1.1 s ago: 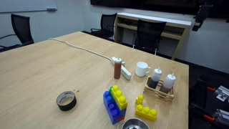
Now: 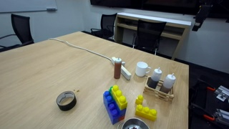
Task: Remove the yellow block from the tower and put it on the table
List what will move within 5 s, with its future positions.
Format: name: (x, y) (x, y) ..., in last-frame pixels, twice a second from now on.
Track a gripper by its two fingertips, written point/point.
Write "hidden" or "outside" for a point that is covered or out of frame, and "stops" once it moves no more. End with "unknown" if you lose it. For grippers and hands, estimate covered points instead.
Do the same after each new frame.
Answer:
gripper: (197, 28)/(195, 31) (186, 31)/(185, 36) (169, 43)/(170, 50) (167, 43)/(169, 49) (159, 55)/(157, 63) (152, 62)/(148, 70) (149, 65)/(143, 73) (133, 78)/(123, 87) (123, 82)/(112, 93) (124, 86)/(114, 97) (124, 89)/(115, 98)

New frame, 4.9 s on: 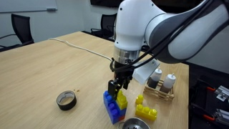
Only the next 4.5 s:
yellow three-stud block: (119, 97) (121, 97) (121, 97) (117, 93) (117, 85) (118, 85) (119, 85) (120, 86) (118, 90) (118, 92)
gripper: (124, 89)/(114, 98) (123, 94)/(118, 100) (122, 96)/(118, 101) (118, 92)/(114, 97) (118, 86)/(114, 90) (115, 76)/(112, 80) (118, 80)/(116, 84) (120, 86)/(119, 90) (119, 84)/(117, 90) (119, 79)/(116, 90)

